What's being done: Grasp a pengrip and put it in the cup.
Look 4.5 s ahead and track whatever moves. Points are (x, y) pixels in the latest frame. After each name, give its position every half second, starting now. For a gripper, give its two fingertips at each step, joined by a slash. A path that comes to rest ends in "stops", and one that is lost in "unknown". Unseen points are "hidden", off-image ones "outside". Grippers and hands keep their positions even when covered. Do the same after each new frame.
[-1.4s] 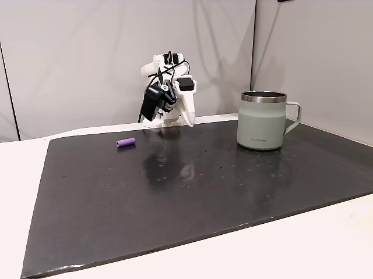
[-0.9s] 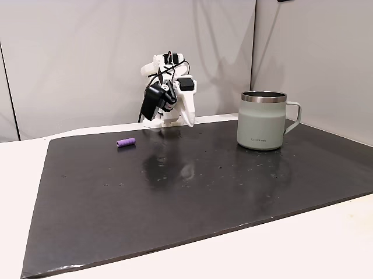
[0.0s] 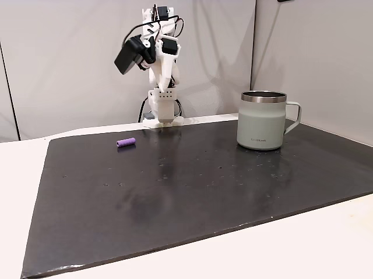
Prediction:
purple pen grip: (126, 142) (126, 142) (126, 142) (126, 142) (134, 135) (156, 117) (177, 99) (218, 82) (260, 75) hidden
white robot gripper: (163, 92)/(161, 90) (139, 102)/(137, 100) (130, 122)/(123, 119) (126, 140)/(117, 136) (134, 141)/(125, 137) (154, 121)/(147, 118) (175, 101)/(169, 98) (217, 82)/(211, 81) (261, 76)/(255, 78) (282, 68)/(263, 80)

